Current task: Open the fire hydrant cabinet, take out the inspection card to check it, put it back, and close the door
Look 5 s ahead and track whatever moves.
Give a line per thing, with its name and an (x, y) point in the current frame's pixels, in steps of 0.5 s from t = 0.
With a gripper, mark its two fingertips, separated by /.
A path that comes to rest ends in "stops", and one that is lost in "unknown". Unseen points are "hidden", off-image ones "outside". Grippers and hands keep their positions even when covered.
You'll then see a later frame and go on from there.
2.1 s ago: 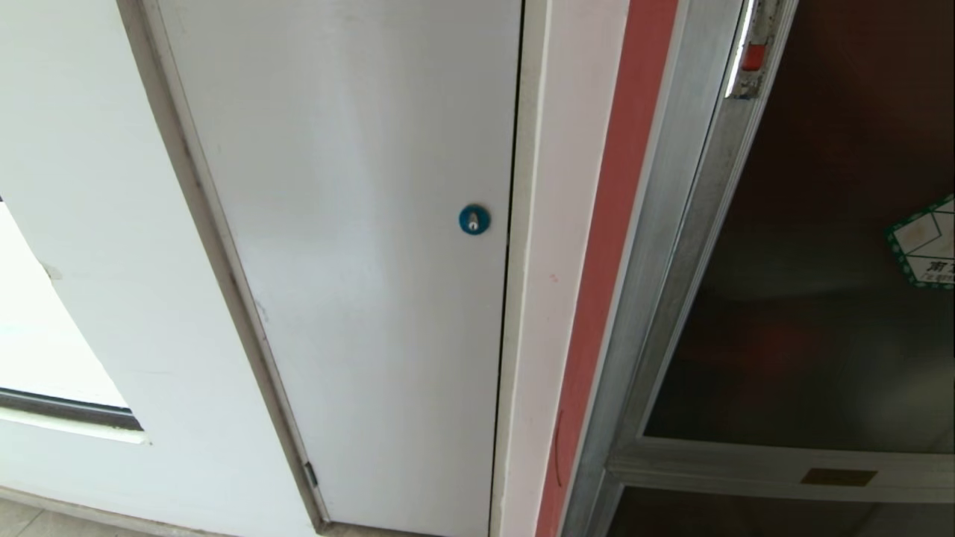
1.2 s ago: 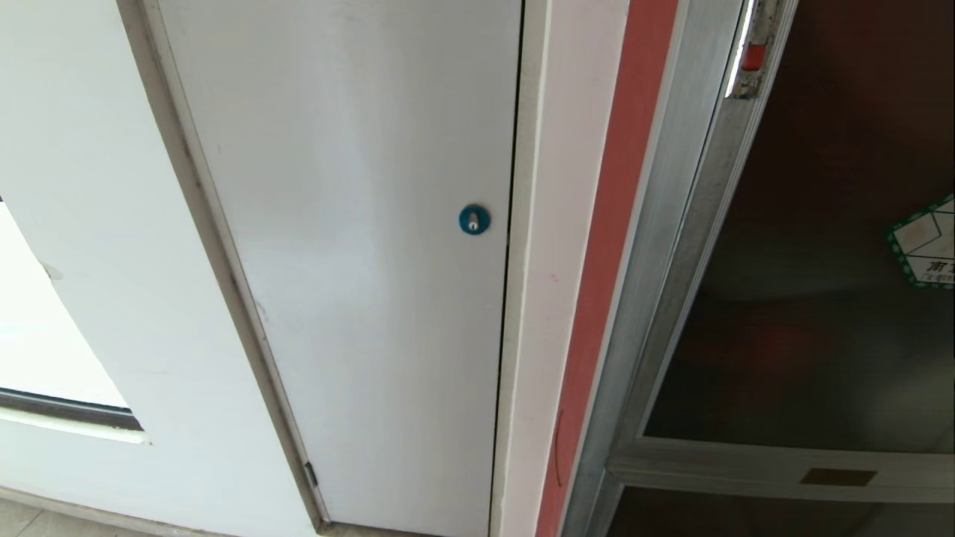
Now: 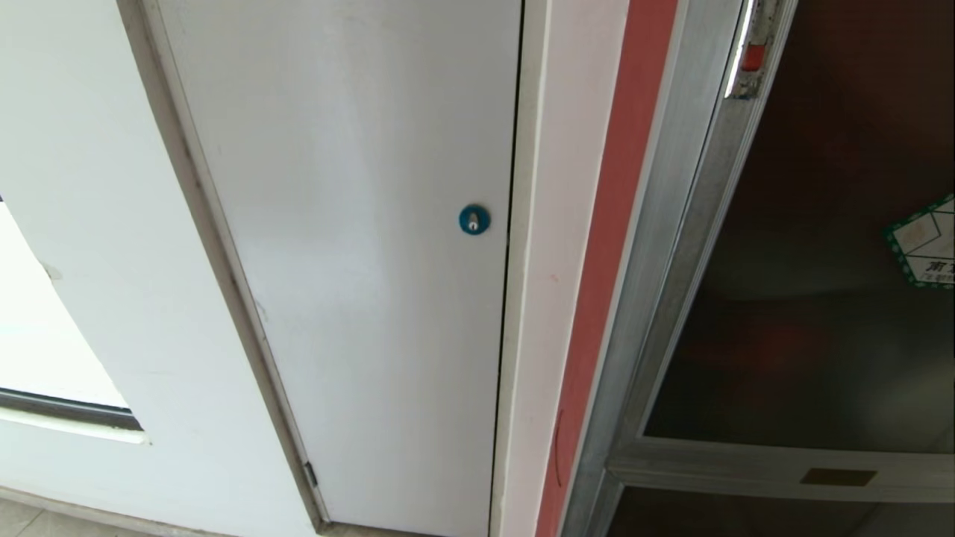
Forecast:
right gripper: outside outside outside (864, 49)/(857, 64) (818, 41)/(813, 54) (777, 39)/(773, 50) (754, 45)/(751, 55) (743, 54)/(742, 65) (744, 60)/(741, 71) (773, 47)/(768, 58) (789, 74)/(787, 85)

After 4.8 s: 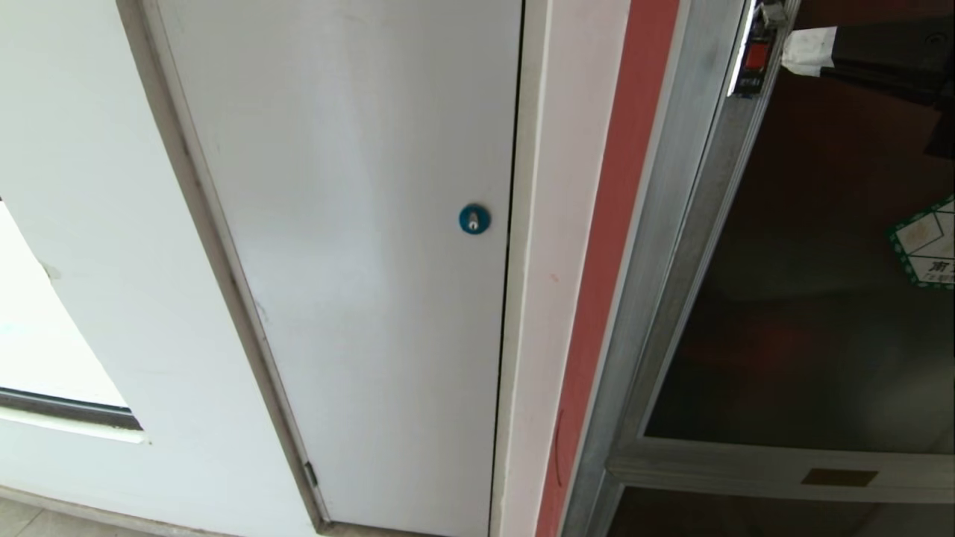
right gripper: (788, 45)/(782, 58) (792, 118)/(796, 124) (760, 115)/(777, 110) (745, 80)/(783, 74) (730, 56)/(795, 51) (714, 35)/(808, 32) (698, 13)/(821, 12) (729, 23)/(800, 20) (740, 29)/(776, 31) (748, 24)/(778, 21) (764, 21)/(794, 13)

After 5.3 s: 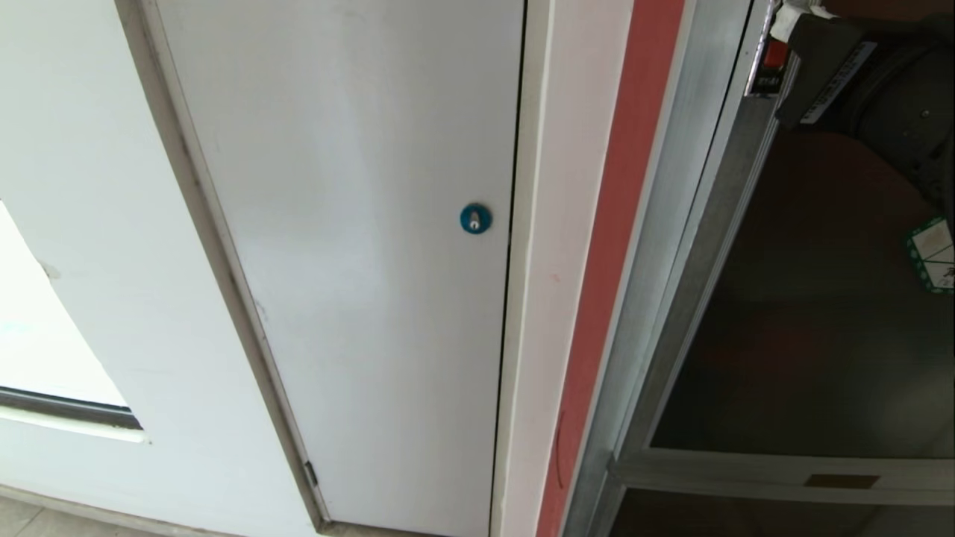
metal-framed glass cabinet door: (828, 265) (833, 271) (839, 276) stops
right gripper: (774, 21)/(804, 10) (792, 17)/(822, 5) (810, 13)/(840, 0) (814, 17)/(858, 9) (818, 20)/(876, 18) (809, 35)/(900, 34) (851, 72)/(927, 72) (927, 112)/(954, 116) outside outside outside

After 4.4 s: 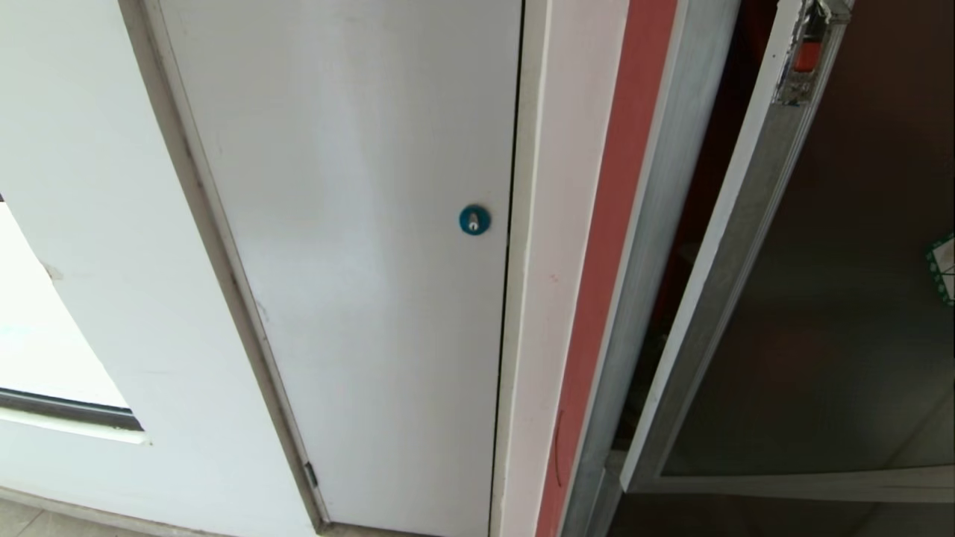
left gripper: outside outside outside outside outside outside outside (111, 481)/(105, 471) (331, 369)/(330, 360) (477, 330)/(476, 324) (579, 337)/(577, 331)

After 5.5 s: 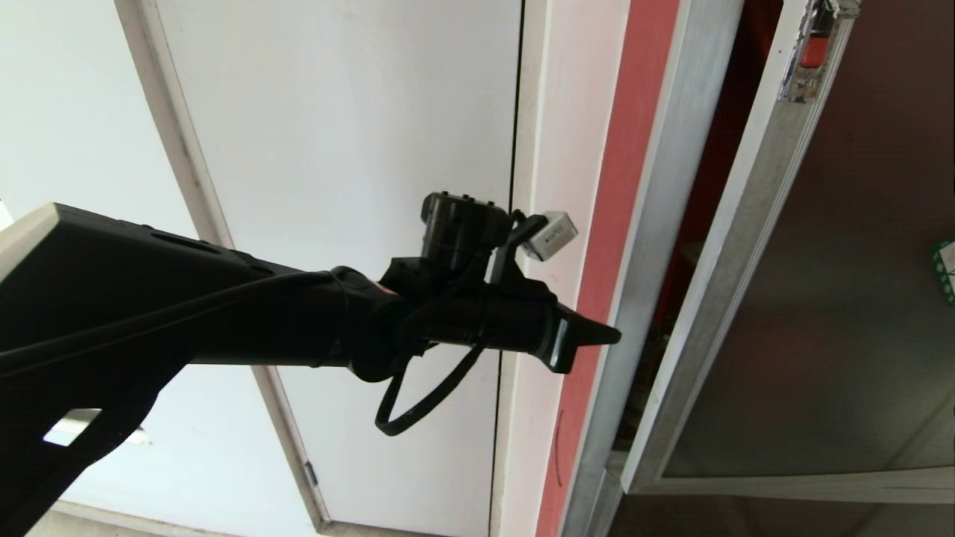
metal-framed glass cabinet door: (842, 279) (842, 279) (842, 279) (846, 283) (860, 319) (883, 399) hidden hidden hidden hidden hidden
left gripper: (621, 339)/(618, 333) (666, 346)/(663, 340) (679, 343)/(676, 337) (690, 345)/(687, 339) (725, 381)/(722, 374) (795, 444)/(792, 435) (875, 512)/(871, 503) (919, 536)/(915, 533) (927, 536)/(922, 536) (828, 486)/(824, 483) (634, 399)/(631, 392)

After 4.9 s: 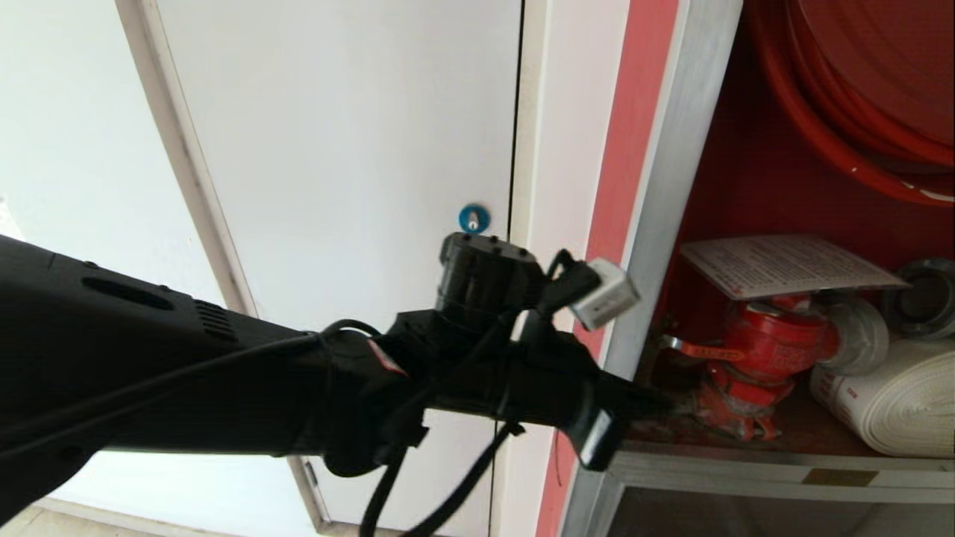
left gripper: (675, 406)/(671, 398) (522, 380)/(519, 373) (370, 355)/(367, 348) (234, 371)/(229, 362) (105, 405)/(99, 394) (17, 469)/(14, 459) outside outside outside outside outside

